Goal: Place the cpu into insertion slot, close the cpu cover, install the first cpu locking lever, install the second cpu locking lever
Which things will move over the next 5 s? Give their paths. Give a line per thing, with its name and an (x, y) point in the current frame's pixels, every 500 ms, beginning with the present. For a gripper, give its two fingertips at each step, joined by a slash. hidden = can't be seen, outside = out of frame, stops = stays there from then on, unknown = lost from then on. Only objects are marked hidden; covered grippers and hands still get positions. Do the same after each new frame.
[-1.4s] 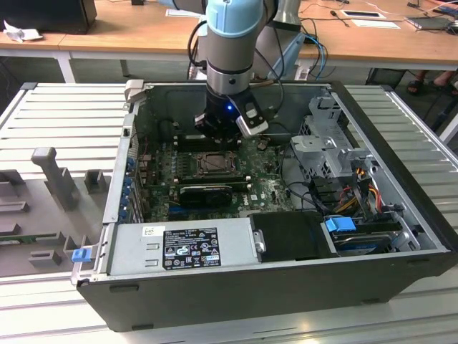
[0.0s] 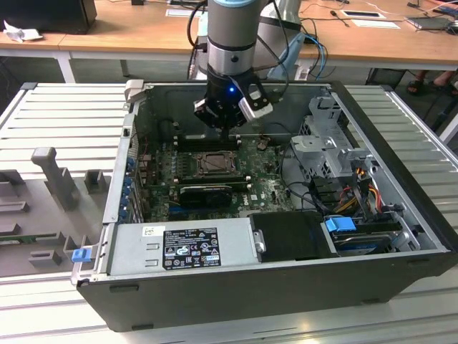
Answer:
gripper: (224, 140)/(224, 140) (225, 146)/(225, 146) (226, 154)/(226, 154) (226, 157)/(225, 157) (225, 163)/(225, 163) (220, 166)/(219, 166) (211, 168)/(211, 168) (208, 172)/(208, 172) (203, 176)/(203, 176) (199, 178)/(199, 178) (198, 178)/(198, 178)

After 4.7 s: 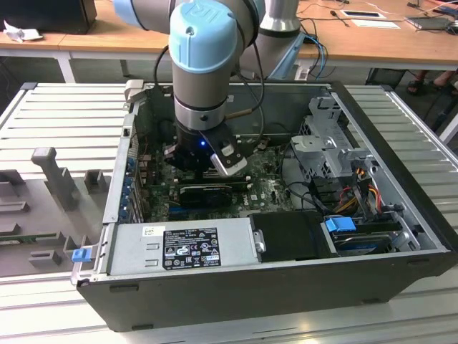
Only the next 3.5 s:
gripper: (199, 178)/(198, 178) (198, 178)/(198, 178) (197, 178)/(197, 178) (197, 178)/(196, 178) (197, 178)/(196, 178) (197, 178)/(196, 178) (197, 175)/(196, 175) (196, 169)/(196, 169)

